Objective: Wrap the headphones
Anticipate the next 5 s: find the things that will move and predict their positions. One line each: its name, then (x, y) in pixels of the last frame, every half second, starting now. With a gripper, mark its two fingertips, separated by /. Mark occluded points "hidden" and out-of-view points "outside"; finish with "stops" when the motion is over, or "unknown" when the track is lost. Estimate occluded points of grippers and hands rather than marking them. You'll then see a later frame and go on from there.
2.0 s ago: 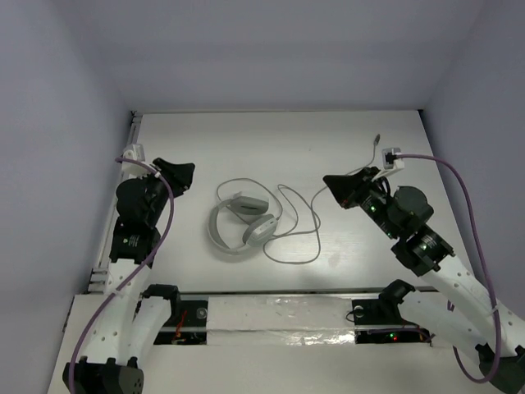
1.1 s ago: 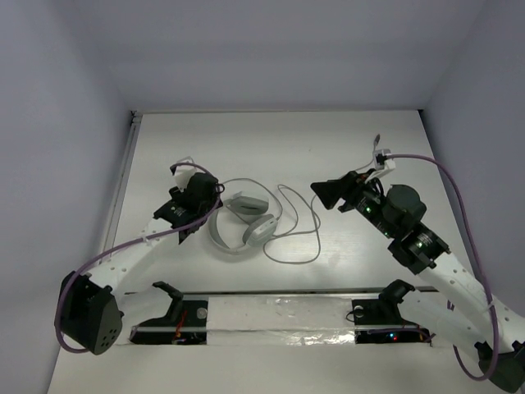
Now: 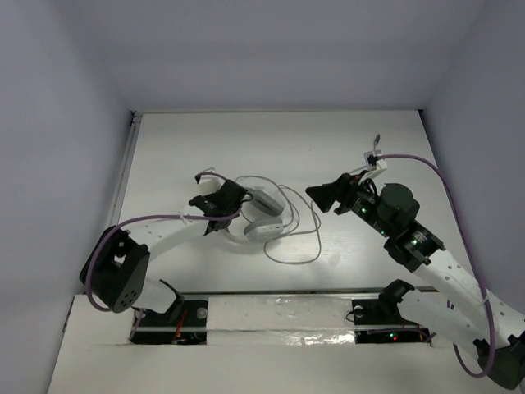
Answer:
white wired headphones: (253, 214) (253, 212) (256, 201) (249, 168) (236, 135) (239, 120) (236, 99) (224, 78) (221, 68) (218, 63) (167, 76)
robot's left gripper: (212, 217)/(226, 211) (212, 219)/(229, 215) (224, 212)/(227, 212) (208, 163)/(212, 163) (197, 128)/(201, 128) (203, 112)/(207, 112) (206, 98)/(209, 97) (189, 87)/(191, 85) (187, 77)/(190, 76) (186, 76)/(188, 74) (144, 109)/(146, 106)
robot's right gripper: (307, 189)/(321, 185) (305, 189)/(319, 186) (308, 188)/(318, 186) (302, 191)/(311, 186) (280, 184)/(298, 174) (263, 181)/(279, 175) (241, 192)/(252, 187) (263, 177)/(275, 178) (255, 205)/(268, 201) (239, 217)/(246, 214) (236, 248)/(236, 248)

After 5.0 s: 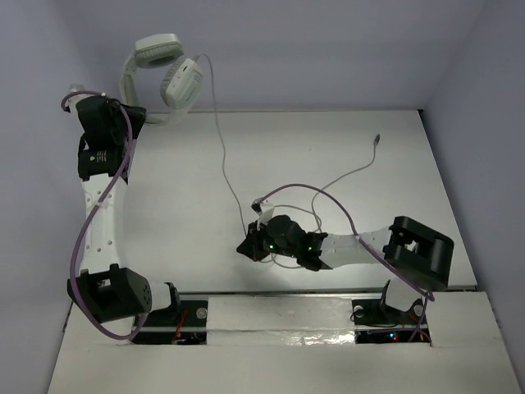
white wired headphones: (164, 77) (193, 120) (247, 145) (266, 173) (270, 183) (267, 183) (264, 182) (263, 183) (262, 184) (260, 176) (264, 166)
robot's left gripper: (142, 112)/(144, 108) (163, 148)/(165, 145) (213, 153)/(216, 152) (231, 170)/(234, 170) (235, 176)/(238, 176) (231, 163)/(234, 164) (231, 169)/(234, 170) (235, 161)/(238, 163) (230, 158)/(233, 159) (232, 153)/(235, 154) (238, 149)/(241, 150)
robot's right gripper: (237, 250)/(237, 250) (239, 240)/(239, 240) (239, 218)/(239, 218) (269, 173)/(269, 173) (296, 157)/(296, 157) (311, 150)/(311, 150) (317, 150)/(317, 150) (313, 151)/(313, 151) (314, 149)/(314, 149) (307, 158)/(307, 158) (280, 160)/(285, 158)

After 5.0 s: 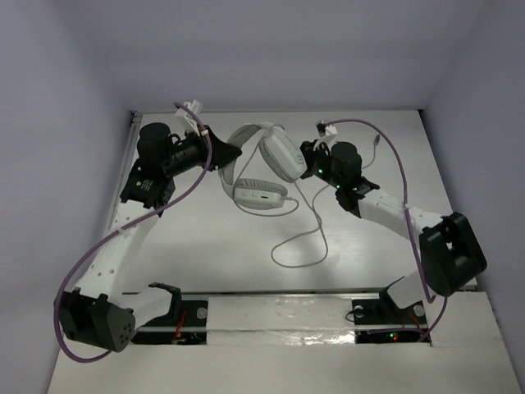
white wired headphones: (264, 167) (262, 147) (243, 116) (230, 106) (226, 111) (251, 141) (261, 174) (266, 196) (270, 200) (272, 195) (267, 175)
robot's left gripper: (238, 149)/(241, 150) (235, 135)/(238, 135) (212, 118)/(214, 116) (187, 122)/(189, 120) (182, 126)/(186, 124) (202, 138)/(206, 137) (217, 167)/(221, 167) (229, 182)/(232, 183) (239, 182)/(242, 184) (238, 171)/(241, 172) (238, 157)/(241, 158)
robot's right gripper: (280, 160)/(285, 158) (250, 182)/(253, 179) (231, 224)/(231, 222) (223, 266)/(222, 263) (239, 266)/(239, 265) (237, 239)/(237, 237) (254, 188)/(254, 188) (274, 169)/(274, 169) (299, 154)/(301, 154) (293, 169)/(299, 168) (271, 180)/(278, 176)

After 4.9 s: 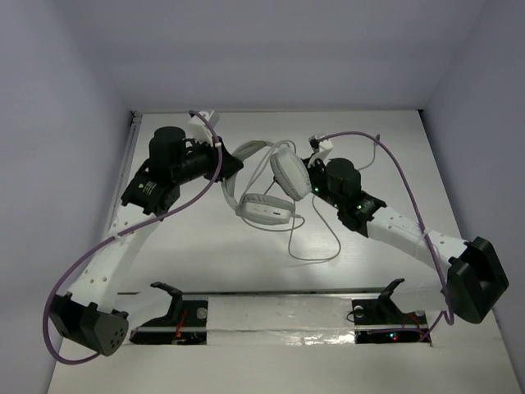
white wired headphones: (268, 183) (265, 153) (249, 115) (237, 100) (228, 107) (234, 134) (255, 172) (266, 199) (271, 202) (269, 195) (276, 174)
robot's left gripper: (239, 162)/(242, 163) (232, 137)/(235, 137) (216, 116)/(219, 115) (194, 109)/(197, 107) (184, 118)/(188, 116) (198, 137)/(201, 136) (217, 160)/(221, 161) (232, 179)/(235, 181) (241, 178)/(244, 179) (242, 172)/(245, 174) (250, 153)/(252, 154)
robot's right gripper: (274, 176)/(283, 173) (262, 196)/(266, 194) (237, 231)/(240, 228) (230, 260)/(230, 259) (244, 252)/(244, 252) (246, 230)/(246, 230) (270, 194)/(270, 194) (288, 174)/(288, 174) (303, 167)/(307, 166) (296, 175)/(301, 174) (272, 186)/(279, 184)

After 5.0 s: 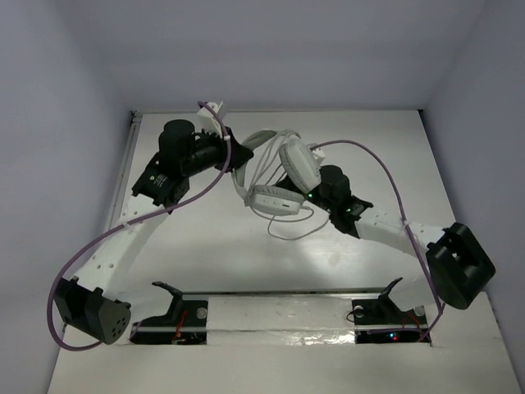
white wired headphones: (276, 172) (272, 128) (251, 98) (231, 81) (219, 99) (260, 148) (276, 184) (280, 195) (278, 209) (272, 199) (271, 191)
robot's left gripper: (250, 151)/(253, 152) (240, 121)/(243, 121) (219, 101)/(222, 99) (195, 95)/(198, 93) (179, 117)/(182, 115) (218, 148)/(222, 147) (237, 173)/(241, 173) (243, 177)/(247, 178) (247, 187)/(250, 189) (241, 179)/(244, 180) (240, 170)/(243, 171)
robot's right gripper: (270, 186)/(278, 184) (262, 201)/(269, 199) (256, 220)/(259, 219) (250, 245)/(250, 245) (251, 244)/(251, 244) (266, 206)/(266, 206) (294, 179)/(294, 179) (315, 157)/(315, 157) (313, 157)/(313, 157) (308, 170)/(309, 170) (289, 177)/(293, 176)

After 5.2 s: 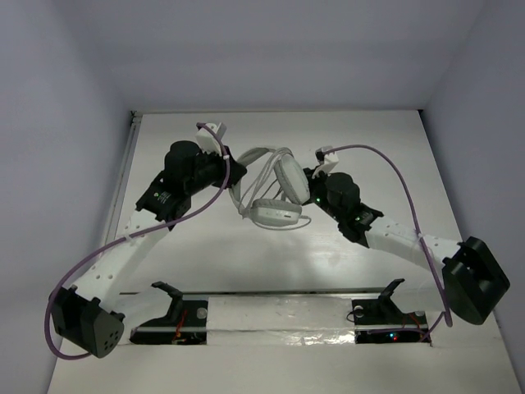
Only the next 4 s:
white wired headphones: (271, 187) (272, 180) (253, 182) (252, 199) (268, 190) (269, 178) (263, 178) stops
robot's left gripper: (243, 168)/(246, 169) (239, 165)/(243, 165) (217, 171)/(221, 171) (216, 194)/(219, 193) (236, 180)/(239, 180) (236, 178)/(240, 177) (227, 176)/(241, 172) (193, 156)/(220, 140) (165, 163)/(193, 146)
robot's right gripper: (282, 184)/(287, 183) (274, 187)/(282, 185) (295, 186)/(312, 182) (313, 193)/(331, 191) (305, 195)/(323, 193) (305, 194)/(323, 192) (308, 185)/(326, 184) (324, 172)/(347, 173) (352, 170)/(375, 174)

